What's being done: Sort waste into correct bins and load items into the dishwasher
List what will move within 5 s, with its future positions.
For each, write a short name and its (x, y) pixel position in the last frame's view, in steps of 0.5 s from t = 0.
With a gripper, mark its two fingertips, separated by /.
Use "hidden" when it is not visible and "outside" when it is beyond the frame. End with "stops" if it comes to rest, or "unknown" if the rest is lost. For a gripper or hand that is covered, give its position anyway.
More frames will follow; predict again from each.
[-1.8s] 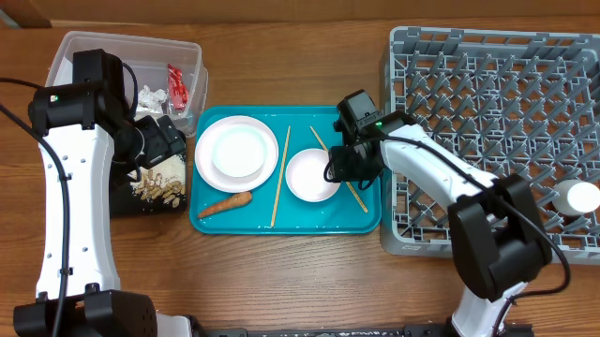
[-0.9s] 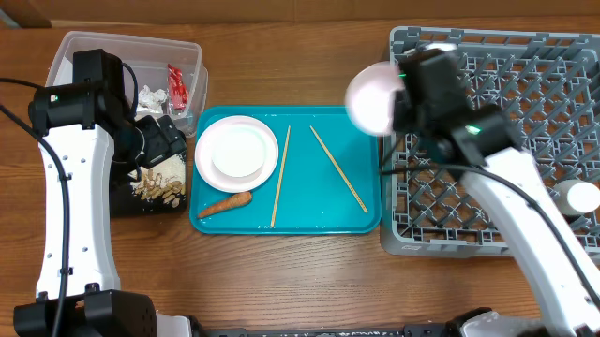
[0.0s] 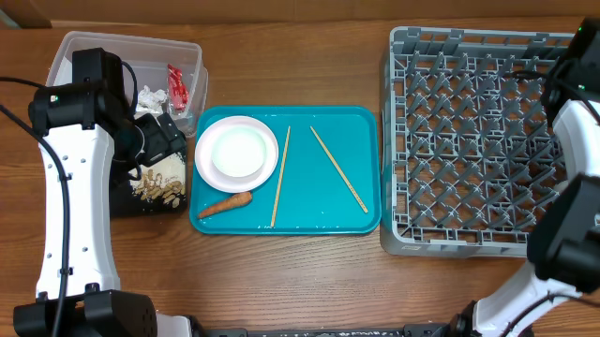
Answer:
small pink bowl: hidden hidden (583, 89) (572, 99) (561, 110) (555, 115) stops
small white bowl: (238, 151) (238, 151) (238, 151) (238, 151) (238, 151) (238, 151) (238, 151) (238, 151) (247, 163) (341, 81) (463, 62)
wooden chopstick: (280, 176) (280, 176) (280, 176) (280, 176) (280, 176) (280, 176) (280, 176) (280, 176) (280, 176) (300, 182) (302, 183)
pink plate: (236, 154) (236, 154) (236, 154) (236, 154) (236, 154) (236, 154) (236, 154) (236, 154) (239, 157) (252, 158) (252, 158)
robot's left gripper: (133, 177)/(179, 149) (133, 174)/(178, 146) (133, 173)/(179, 145) (133, 173)/(178, 145) (133, 173)/(178, 145) (116, 184)/(162, 153) (108, 188)/(153, 156) stops
robot's right gripper: outside outside (571, 121)/(584, 123) (530, 128)/(551, 134) (470, 86)/(510, 96) (290, 123)/(322, 113) (252, 155)/(275, 147) (260, 159)/(275, 156) (275, 157)/(275, 157) (387, 77)/(387, 77) (558, 62)/(559, 62)

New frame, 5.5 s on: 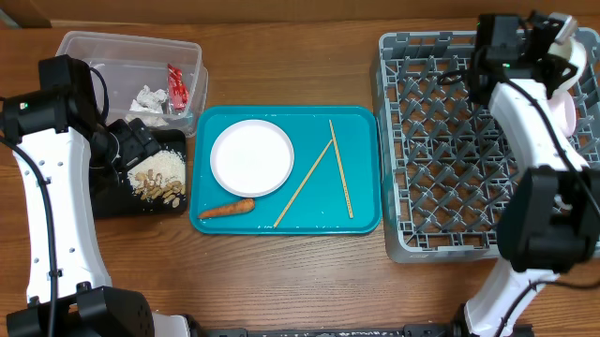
small pink bowl: (557, 114) (553, 112) (546, 112) stops
small white bowl: (566, 64) (529, 75) (501, 79) (482, 94) (477, 95) stops
wooden chopstick: (303, 183) (303, 183) (303, 183) (303, 183) (303, 183) (303, 183) (303, 183) (298, 182) (288, 178) stops
robot's right gripper: (573, 77)/(573, 77) (548, 84)/(548, 84) (513, 84)/(518, 84) (471, 109)/(494, 107) (403, 93)/(444, 93) (320, 166)/(353, 158) (333, 196)/(356, 190) (344, 195)/(345, 195) (352, 186)/(352, 186) (409, 167)/(409, 167) (405, 186)/(413, 185)

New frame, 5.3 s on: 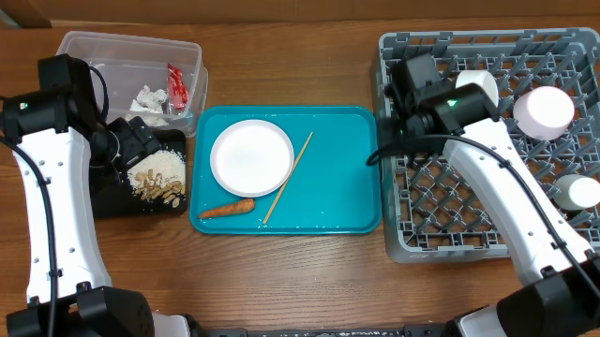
wooden chopstick: (288, 178) (288, 178) (288, 178) (294, 177) (315, 173) (355, 159) (410, 134) (406, 151) (407, 161) stops
robot's right gripper: (379, 141)/(396, 139) (292, 176)/(312, 173) (270, 198)/(289, 195) (286, 200)/(297, 199) (322, 193)/(322, 193) (349, 180)/(349, 180) (414, 155)/(414, 155) (407, 172)/(414, 171) (398, 154)/(413, 153) (313, 117)/(330, 111) (288, 163)/(303, 158)

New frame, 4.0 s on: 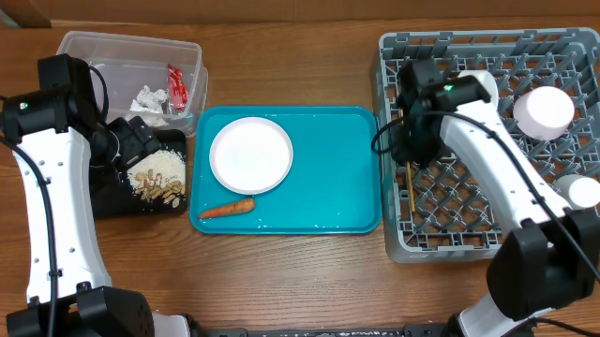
pink plate: (251, 155) (254, 156) (257, 158) (270, 169) (309, 152) (410, 74) (452, 71) hidden (439, 90) stops
orange carrot: (228, 209) (228, 209) (228, 209) (226, 217) stops
robot's left gripper: (109, 185)/(153, 152) (109, 185)/(153, 152) (109, 185)/(153, 152) (109, 185)/(153, 152) (109, 185)/(153, 152) (109, 185)/(153, 152) (109, 185)/(153, 152) (109, 185)/(153, 152) (109, 185)/(153, 152) (146, 193)/(190, 164) (228, 217)/(269, 194)
robot's right gripper: (398, 154)/(413, 153) (313, 117)/(330, 111) (288, 163)/(303, 158) (312, 168)/(313, 168) (352, 149)/(352, 149) (474, 79)/(474, 79) (492, 88)/(492, 88) (459, 105)/(468, 105) (422, 97)/(450, 99) (373, 143)/(404, 136) (390, 142)/(422, 138)

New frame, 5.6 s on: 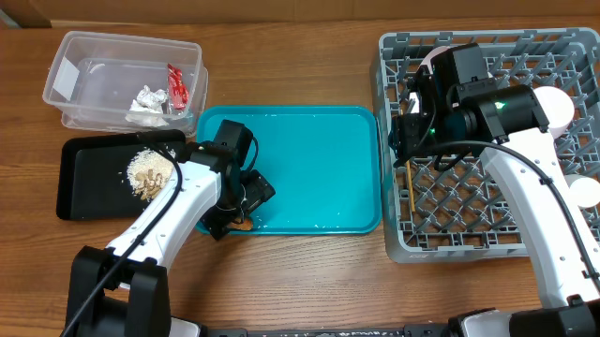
orange carrot: (225, 222) (225, 222) (232, 208) (231, 206) (230, 206) (218, 196) (194, 187) (161, 190) (128, 193) (109, 195) (109, 195)
robot's left gripper: (228, 231)/(263, 201) (230, 233)/(263, 204) (233, 228)/(262, 202) (237, 222)/(259, 202) (240, 214)/(250, 206) (238, 214)/(243, 210) (183, 167)/(188, 162) (113, 189)/(117, 183) (121, 204)/(126, 197) (118, 208)/(132, 191) (147, 135)/(184, 113)
robot's right gripper: (391, 143)/(422, 139) (391, 143)/(422, 139) (391, 143)/(422, 140) (391, 143)/(422, 140) (391, 143)/(422, 140) (391, 143)/(422, 140) (392, 143)/(423, 139) (392, 145)/(424, 141) (392, 146)/(424, 142) (391, 146)/(425, 141) (362, 103)/(406, 95)

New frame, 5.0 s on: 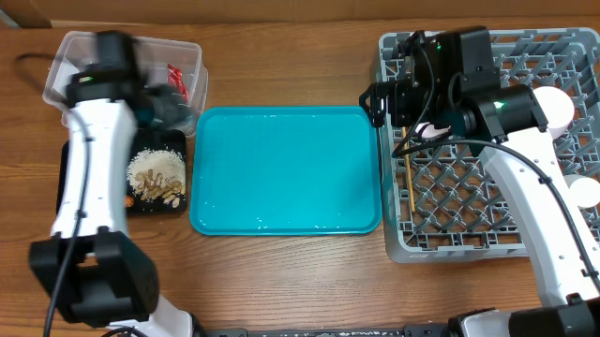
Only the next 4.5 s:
robot's left gripper: (147, 135)/(184, 113) (188, 195)/(238, 188) (183, 210)/(233, 205) (160, 217)/(214, 212) (161, 230)/(214, 224) stops
robot's right gripper: (362, 103)/(406, 95) (380, 163)/(426, 161) (396, 174)/(444, 164) (421, 211)/(474, 198) (421, 218)/(474, 205) (436, 206)/(491, 196) (424, 190)/(478, 177) (409, 201)/(459, 183) stops

